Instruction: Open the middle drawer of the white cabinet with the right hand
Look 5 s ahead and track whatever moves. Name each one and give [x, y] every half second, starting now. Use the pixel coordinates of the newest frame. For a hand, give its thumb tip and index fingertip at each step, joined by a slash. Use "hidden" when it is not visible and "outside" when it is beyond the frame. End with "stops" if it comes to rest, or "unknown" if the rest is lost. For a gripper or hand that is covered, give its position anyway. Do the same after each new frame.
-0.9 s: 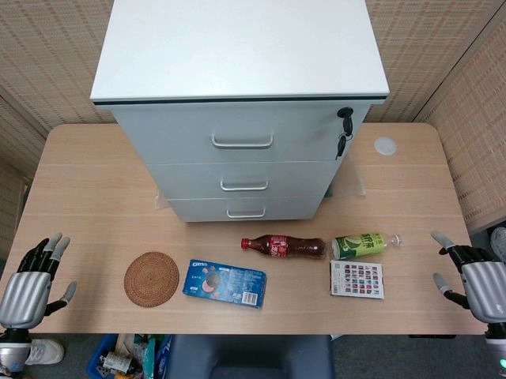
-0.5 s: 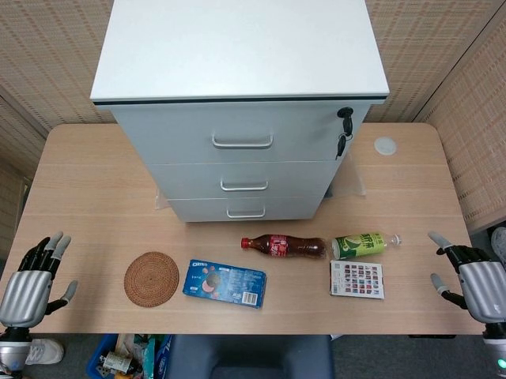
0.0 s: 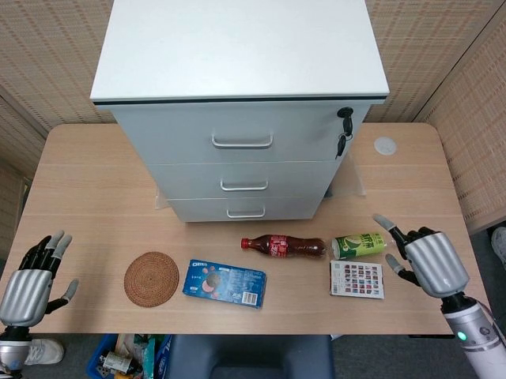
white middle drawer: [244, 181] [244, 181] [244, 181] [244, 181] [244, 184] [244, 189] [244, 197] [244, 204] [244, 207] stops
right robot hand: [388, 256]/[375, 216] [329, 229]/[308, 196] [299, 223]/[274, 190] [282, 218]/[256, 186] [281, 219]/[255, 189] [287, 233]/[259, 205] [287, 250]/[259, 222] [288, 264]/[257, 236] [297, 268]/[259, 236] [345, 258]/[317, 223] [448, 246]/[442, 209]

